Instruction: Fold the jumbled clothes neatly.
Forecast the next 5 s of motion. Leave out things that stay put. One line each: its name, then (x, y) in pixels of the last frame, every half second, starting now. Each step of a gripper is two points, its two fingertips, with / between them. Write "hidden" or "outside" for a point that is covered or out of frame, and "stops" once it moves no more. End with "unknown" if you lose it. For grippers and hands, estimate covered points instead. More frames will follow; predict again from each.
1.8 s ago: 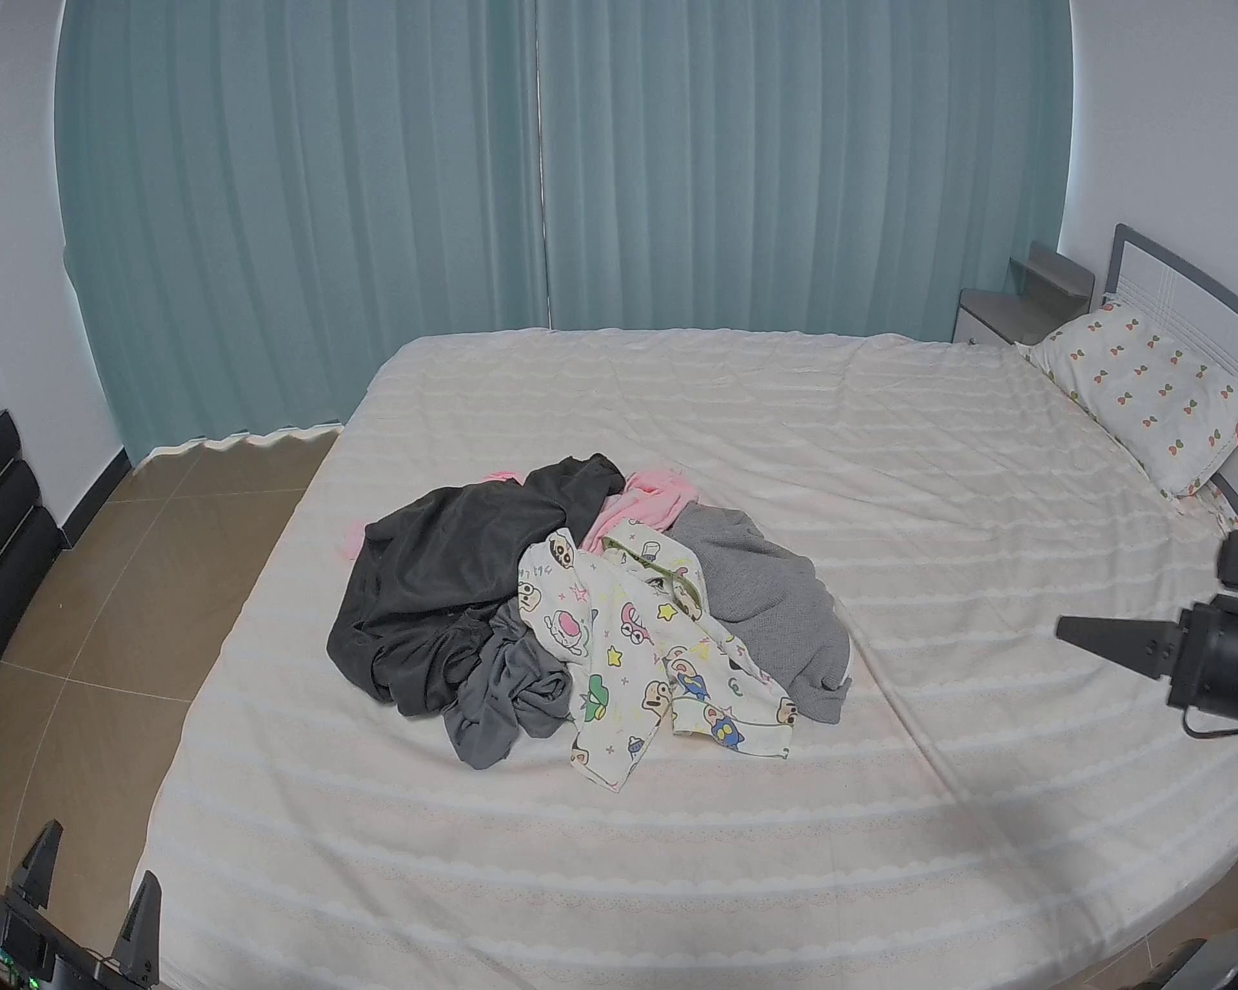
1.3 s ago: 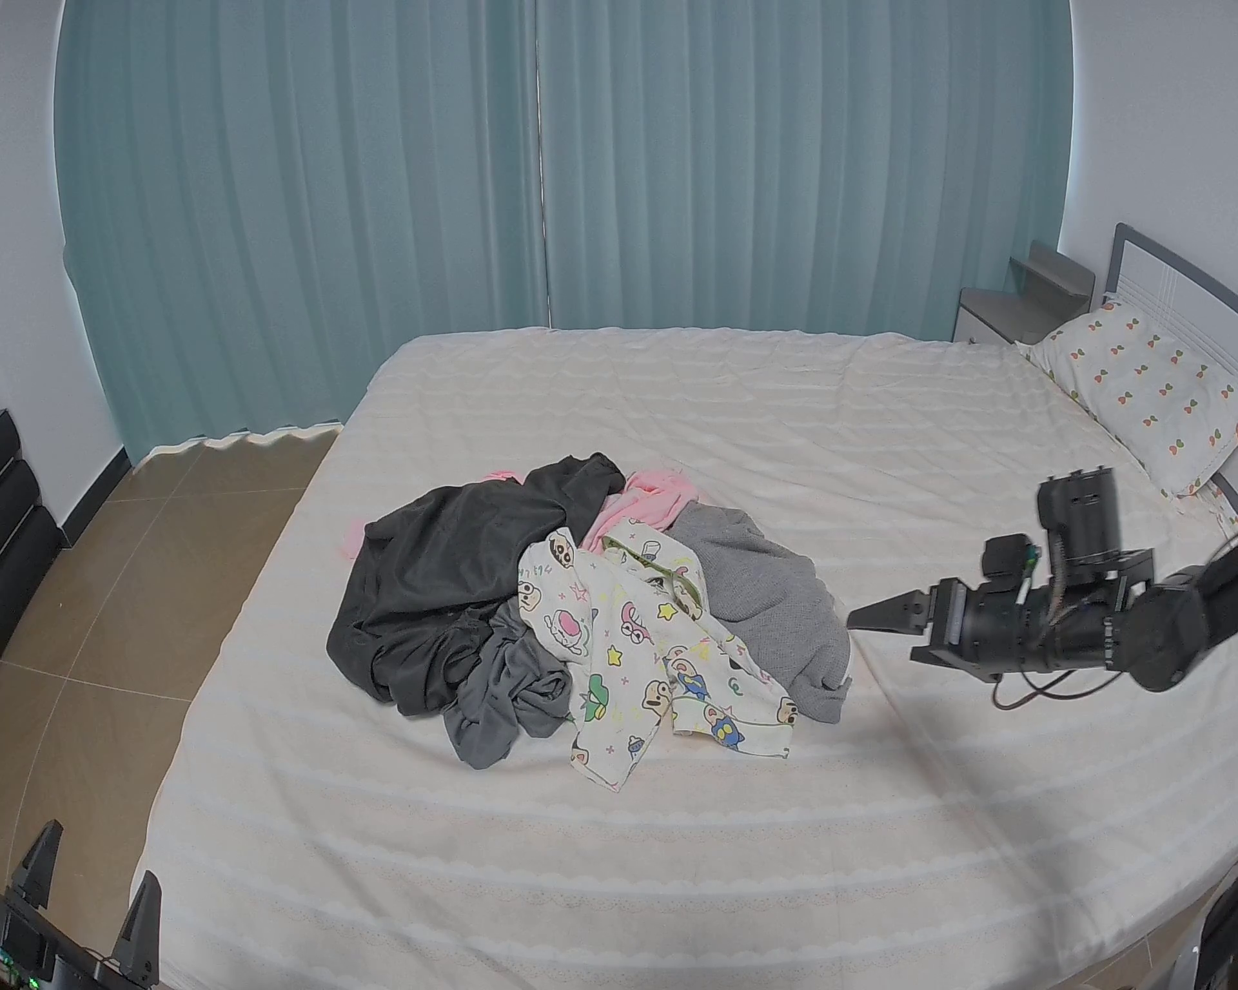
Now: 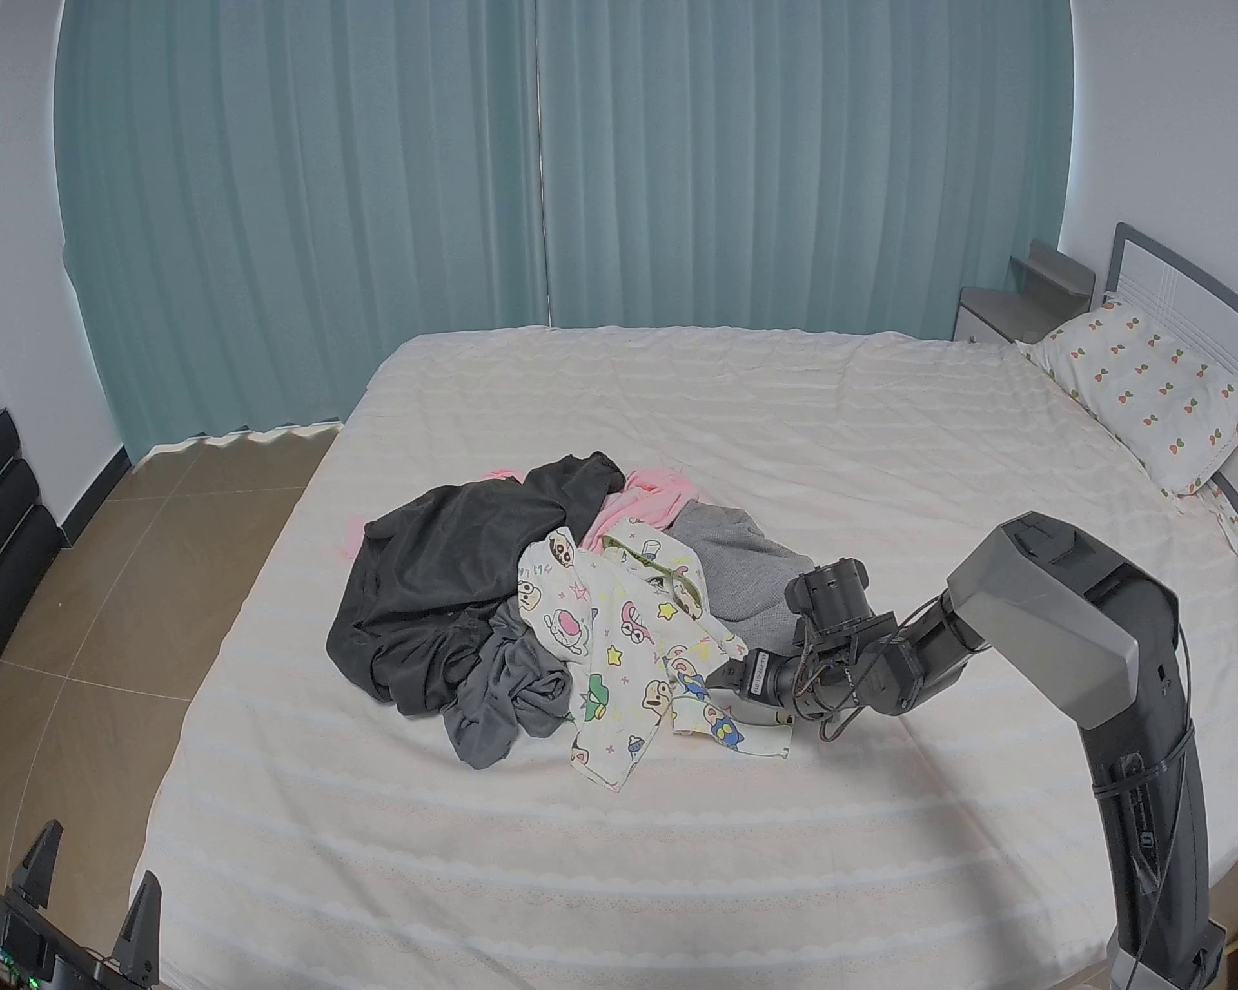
white cartoon-print pajama shirt: (644, 648) (644, 648) (646, 649) (654, 645) (659, 624) (692, 577) (733, 526) (754, 510) (740, 520) (732, 528) (727, 524)
robot's left gripper: (60, 824)/(149, 873) (60, 825)/(149, 874) (60, 825)/(149, 874) (60, 824)/(149, 874) (60, 822)/(152, 876) (2, 659)/(65, 736) (263, 660)/(343, 763) (428, 727)/(512, 812) (509, 772)/(589, 846) (558, 782)/(640, 838) (592, 794)/(670, 847)
robot's right gripper: (709, 682)/(779, 705) (725, 700)/(749, 707) (743, 704)/(747, 705) (747, 670)/(750, 672) (775, 552)/(778, 554) (793, 375)/(795, 380) (777, 194)/(778, 201) (770, 148)/(771, 156) (747, 162)/(749, 169) (729, 179)/(731, 187) (714, 163)/(716, 171)

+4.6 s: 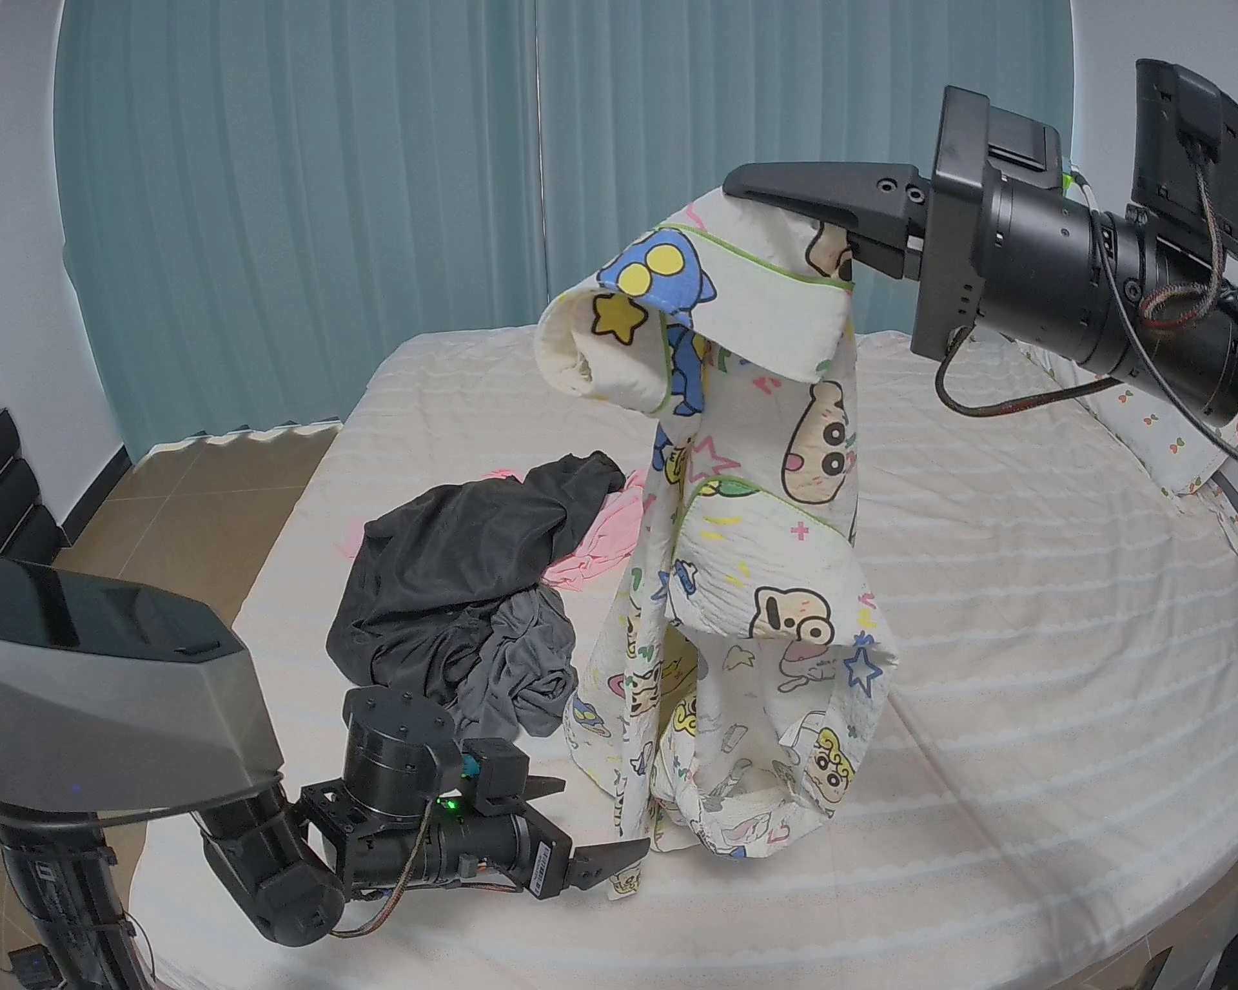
white cartoon-print pajama shirt: (731, 530) (726, 522) (722, 514) (740, 595) (743, 649) (687, 600) (650, 588) (643, 608) (645, 537) (648, 466) (647, 495)
robot's left gripper: (563, 786)/(644, 841) (596, 790)/(674, 842) (638, 803)/(648, 808) (583, 776)/(587, 777) (533, 603)/(537, 603) (478, 403)/(482, 401) (436, 388)/(440, 385) (458, 407)/(461, 404) (442, 342)/(445, 338) (403, 201)/(405, 197) (436, 304)/(438, 300)
robot's right gripper: (727, 173)/(730, 181) (712, 161)/(714, 169) (715, 160)/(718, 168) (800, 252)/(802, 258) (798, 371)/(801, 376) (816, 368)/(818, 373) (829, 360)/(832, 364) (783, 399)/(786, 403) (781, 256)/(783, 260) (841, 137)/(843, 142) (820, 210)/(822, 214)

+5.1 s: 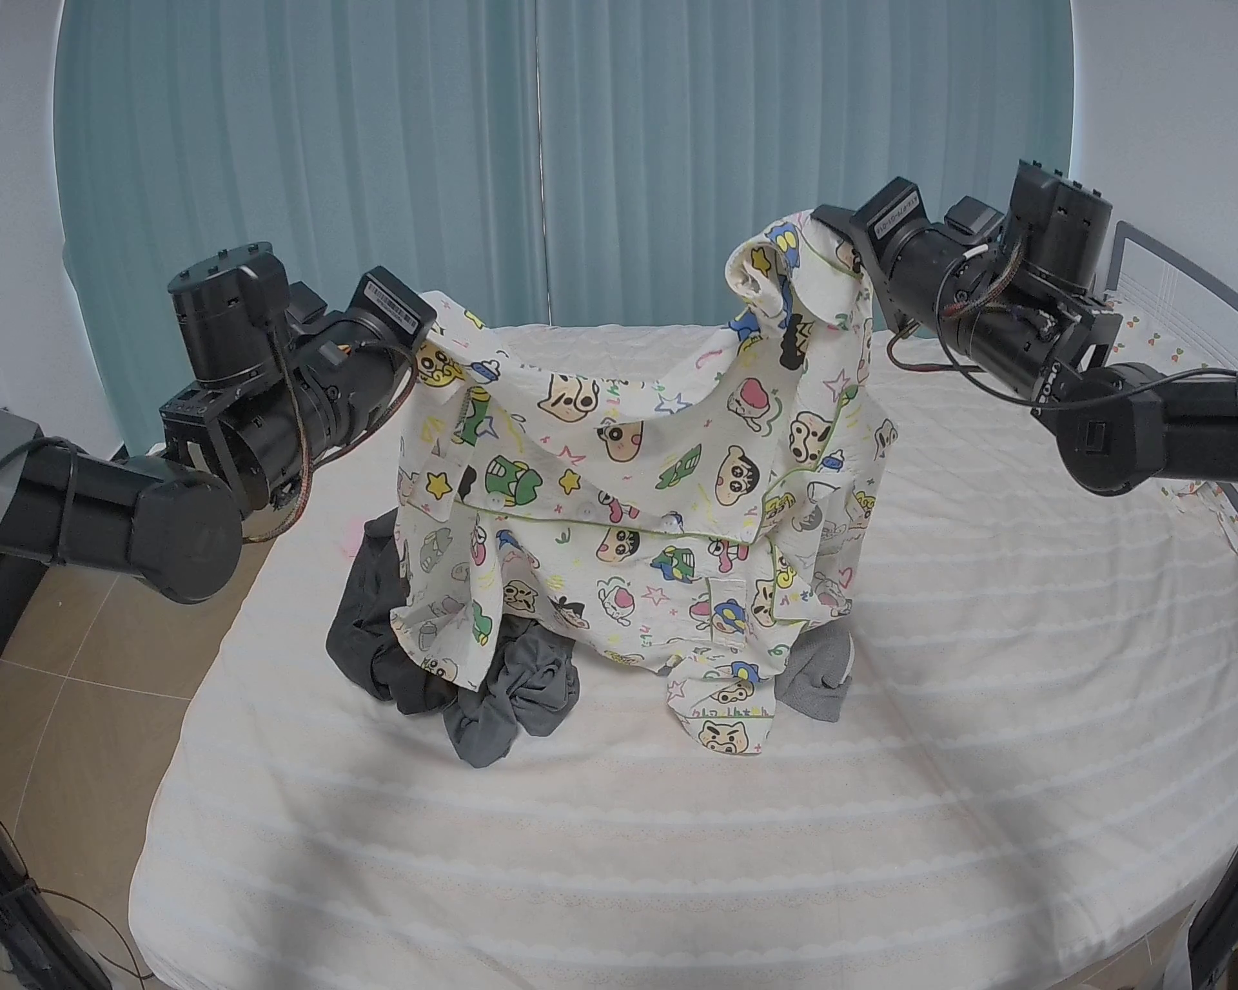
white cartoon-print pajama shirt: (648, 505) (654, 541) (655, 565) (660, 572) (660, 566) (666, 537) (673, 527) (669, 525) (684, 529) (697, 534) (703, 538)
robot's left gripper: (441, 317)/(443, 313) (456, 376)/(458, 373) (474, 415)/(476, 412) (499, 427)/(501, 423) (497, 428)/(500, 424) (495, 428)/(498, 425) (489, 424)/(491, 421) (510, 402)/(513, 398) (523, 384)/(526, 380) (537, 360)/(540, 356) (542, 356)/(544, 352)
robot's right gripper: (816, 230)/(818, 234) (796, 307)/(798, 311) (786, 346)/(788, 350) (793, 345)/(795, 349) (795, 340)/(797, 344) (796, 334)/(798, 338) (801, 323)/(803, 327) (820, 282)/(822, 287) (853, 233)/(855, 238) (880, 211)/(881, 217) (887, 208)/(888, 213)

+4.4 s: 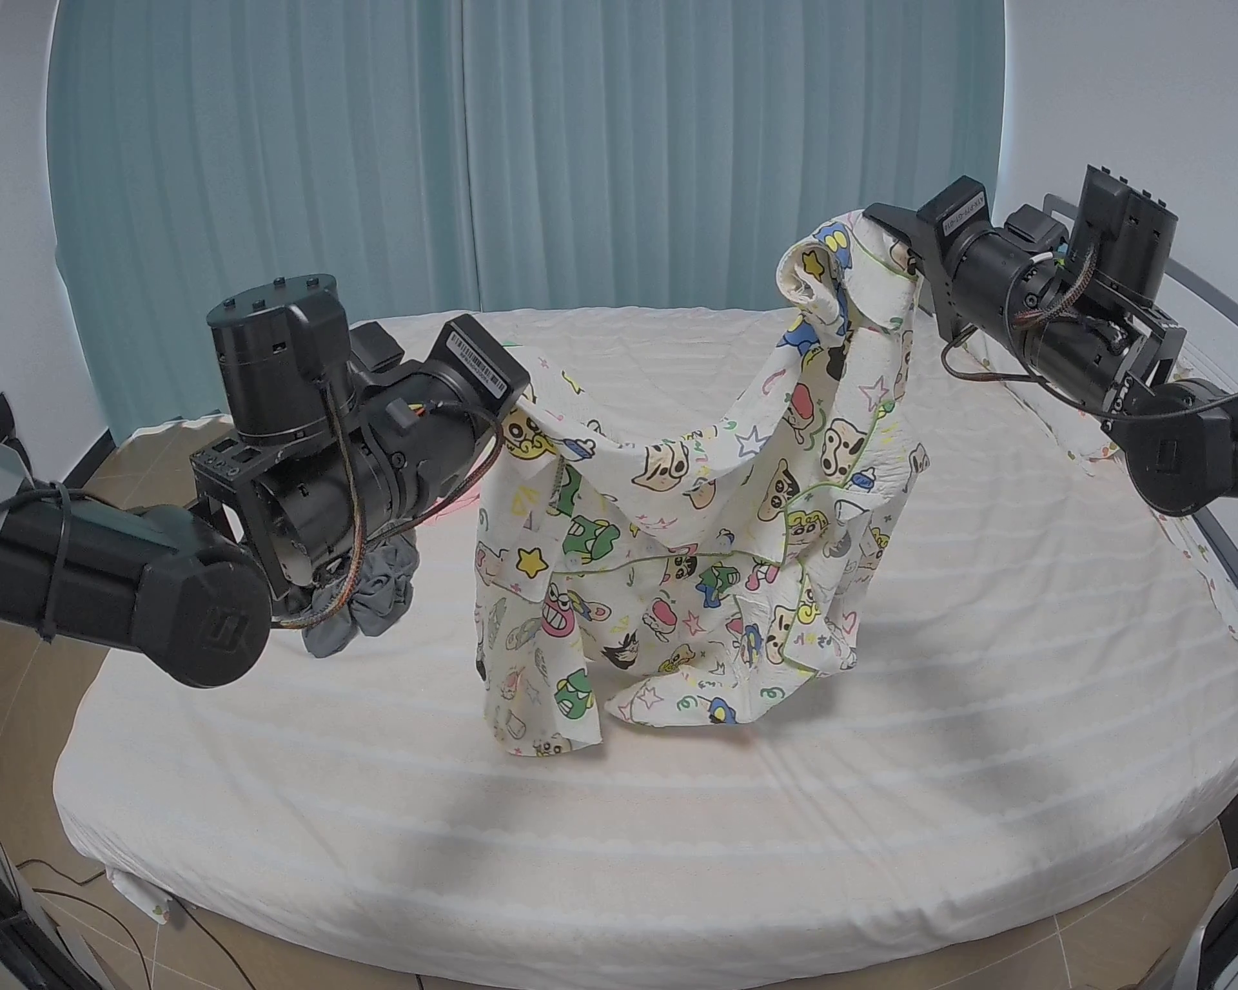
white cartoon-print pajama shirt: (696, 534) (702, 537) (707, 541) (714, 545) (723, 555) (733, 565) (735, 577) (725, 594) (741, 644) (740, 668) (732, 664)
robot's left gripper: (536, 362)/(539, 358) (541, 356)/(543, 352) (547, 366)/(550, 362) (549, 378)/(552, 374) (536, 353)/(539, 349) (524, 314)/(526, 308) (536, 390)/(538, 385) (520, 353)/(521, 347) (531, 387)/(533, 381) (576, 502)/(578, 497) (570, 501)/(572, 497)
robot's right gripper: (874, 213)/(875, 218) (886, 209)/(888, 214) (887, 213)/(888, 218) (887, 217)/(888, 222) (895, 199)/(896, 204) (919, 168)/(919, 174) (924, 209)/(924, 215) (963, 180)/(962, 188) (959, 196)/(957, 204) (921, 332)/(921, 339) (918, 340)/(918, 346)

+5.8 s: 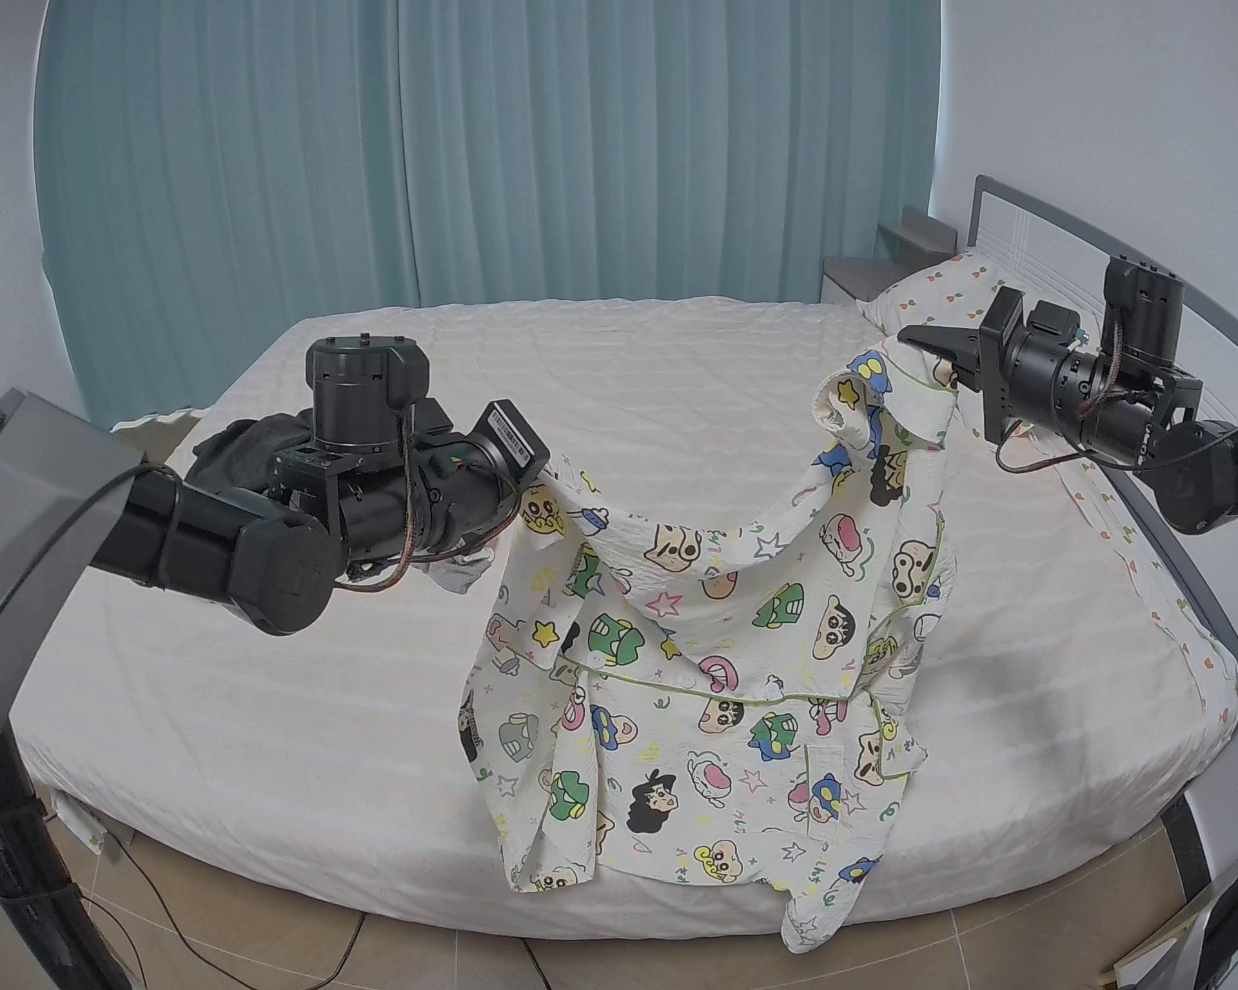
white cartoon-print pajama shirt: (718, 677) (697, 696) (688, 705) (682, 714) (678, 724) (673, 735) (665, 739) (650, 735) (644, 730) stops
robot's left gripper: (558, 464)/(561, 461) (558, 498)/(560, 495) (542, 505)/(545, 503) (543, 516)/(546, 514) (545, 548)/(548, 547) (512, 541)/(515, 539) (498, 547)/(501, 546) (478, 549)/(481, 548) (462, 551)/(465, 549) (445, 558)/(480, 537) (429, 533)/(491, 492)
robot's right gripper: (899, 338)/(900, 342) (869, 387)/(870, 391) (859, 409)/(861, 412) (855, 416)/(857, 419) (840, 474)/(842, 476) (821, 490)/(823, 493) (805, 495)/(807, 498) (786, 464)/(828, 515) (810, 466)/(849, 519) (823, 497)/(864, 551) (836, 591)/(882, 633)

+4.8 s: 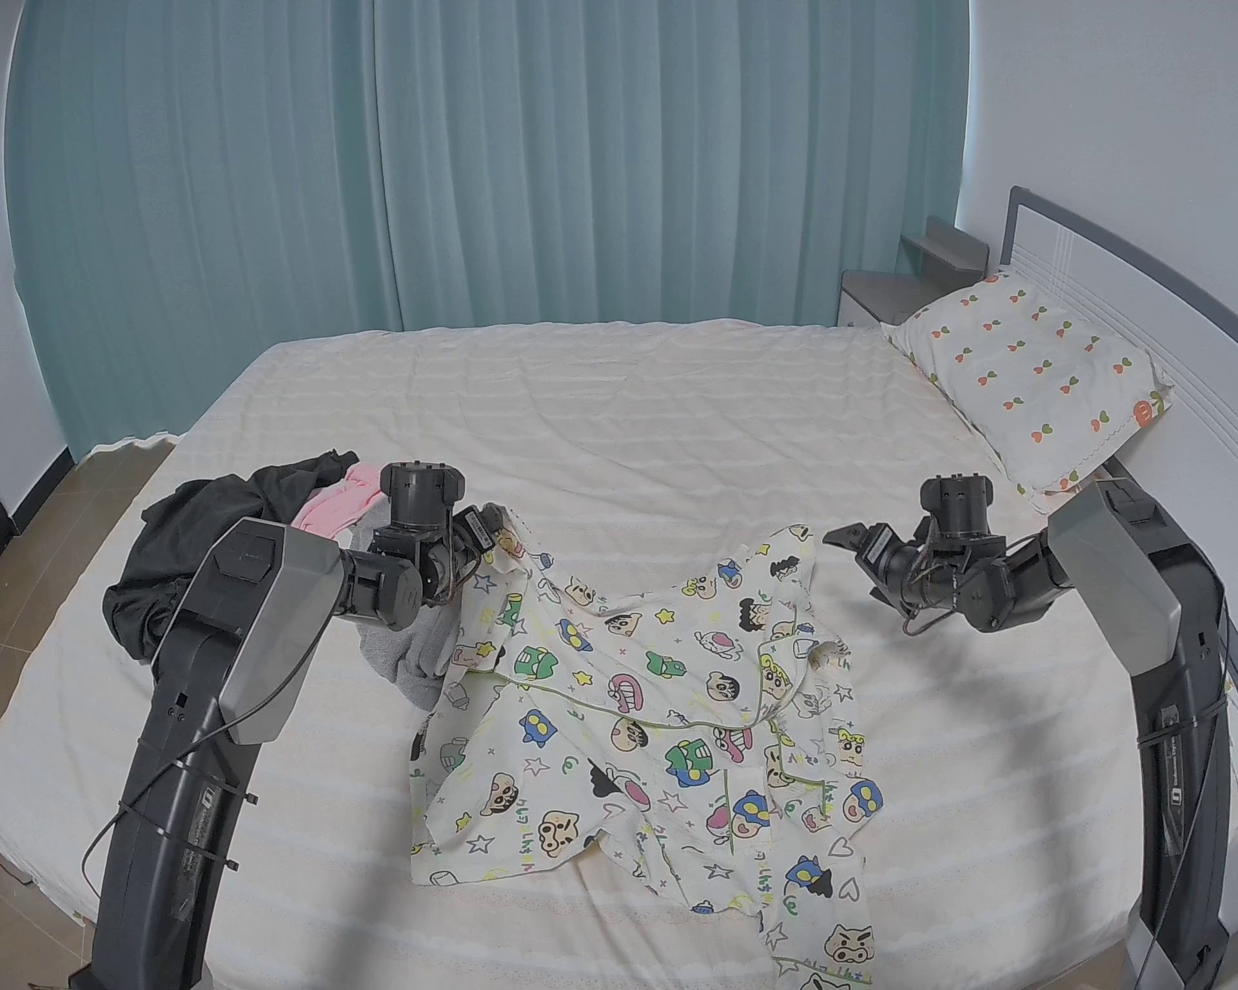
white cartoon-print pajama shirt: (644, 727) (641, 724) (644, 731) (646, 737) (647, 737) (666, 737) (696, 738) (725, 739) stops
robot's left gripper: (428, 548)/(490, 509) (409, 553)/(472, 509) (403, 512)/(467, 464) (418, 572)/(482, 521) (457, 624)/(522, 570) (467, 660)/(537, 609) (473, 691)/(544, 644) (470, 717)/(542, 671) (466, 738)/(537, 694) (465, 771)/(534, 726) (476, 774)/(535, 717)
robot's right gripper: (830, 554)/(875, 603) (827, 634)/(875, 665) (806, 665)/(856, 689) (810, 686)/(861, 707) (833, 699)/(835, 700) (907, 678)/(910, 679) (963, 658)/(965, 659) (999, 643)/(1001, 644) (1011, 631)/(1013, 633) (993, 619)/(1038, 646) (942, 692)/(993, 719)

